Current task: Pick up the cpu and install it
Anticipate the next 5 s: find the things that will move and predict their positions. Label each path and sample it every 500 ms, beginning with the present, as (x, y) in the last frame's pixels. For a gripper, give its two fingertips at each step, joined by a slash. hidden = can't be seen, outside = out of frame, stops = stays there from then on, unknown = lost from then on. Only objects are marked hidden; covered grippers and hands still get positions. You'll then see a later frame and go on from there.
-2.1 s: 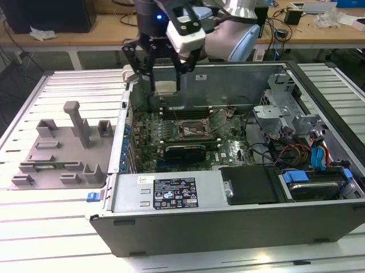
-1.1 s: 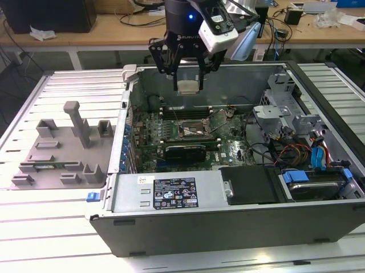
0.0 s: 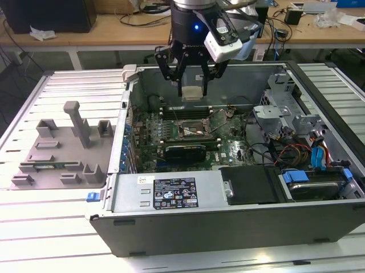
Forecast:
silver CPU chip: (192, 94) (194, 97) (195, 100) (196, 103) (196, 104) (196, 104) (196, 104) (195, 104) (195, 105) (194, 107) (194, 110)
gripper: (203, 97)/(182, 98) (205, 102)/(185, 103) (206, 105)/(186, 105) (207, 107)/(188, 108) (206, 107)/(187, 108) (206, 106)/(187, 107) (205, 106)/(187, 107) (205, 106)/(186, 106) (204, 106)/(186, 106) (203, 108)/(186, 109) (203, 112)/(185, 113)

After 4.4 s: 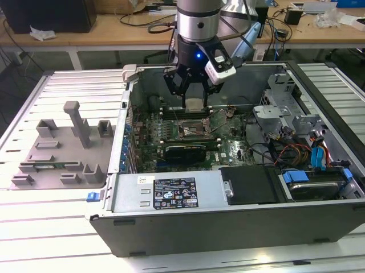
silver CPU chip: (194, 106) (194, 109) (194, 113) stops
gripper: (203, 107)/(186, 108) (203, 111)/(186, 112) (203, 115)/(185, 116) (202, 116)/(185, 117) (202, 116)/(185, 117) (202, 116)/(185, 117) (202, 116)/(185, 117) (203, 117)/(185, 116) stops

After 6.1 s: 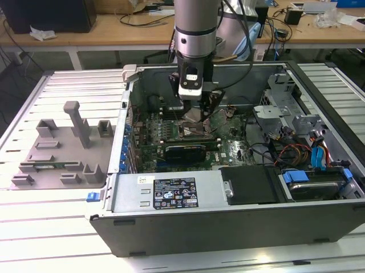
gripper: (203, 122)/(189, 114) (203, 122)/(190, 114) (202, 123)/(190, 114) (201, 124)/(191, 114) (201, 125)/(192, 115) (200, 126)/(193, 115) (198, 127)/(194, 115) (198, 128)/(195, 116) stops

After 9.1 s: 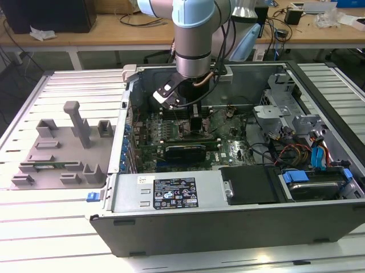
gripper: (195, 135)/(193, 124) (194, 136)/(193, 125) (194, 136)/(193, 125) (195, 136)/(193, 123) (195, 133)/(193, 120) (195, 133)/(193, 120) (194, 131)/(193, 123) stops

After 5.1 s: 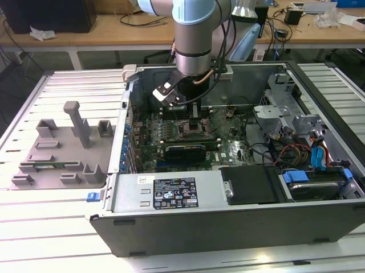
gripper: (193, 129)/(193, 129) (193, 129)/(193, 129) (194, 125)/(194, 124) (194, 121)/(194, 121) (194, 121)/(194, 120) (194, 121)/(194, 120) (194, 121)/(194, 120) (194, 116)/(194, 116) (195, 112)/(195, 111) (195, 109)/(195, 109) (196, 109)/(196, 108)

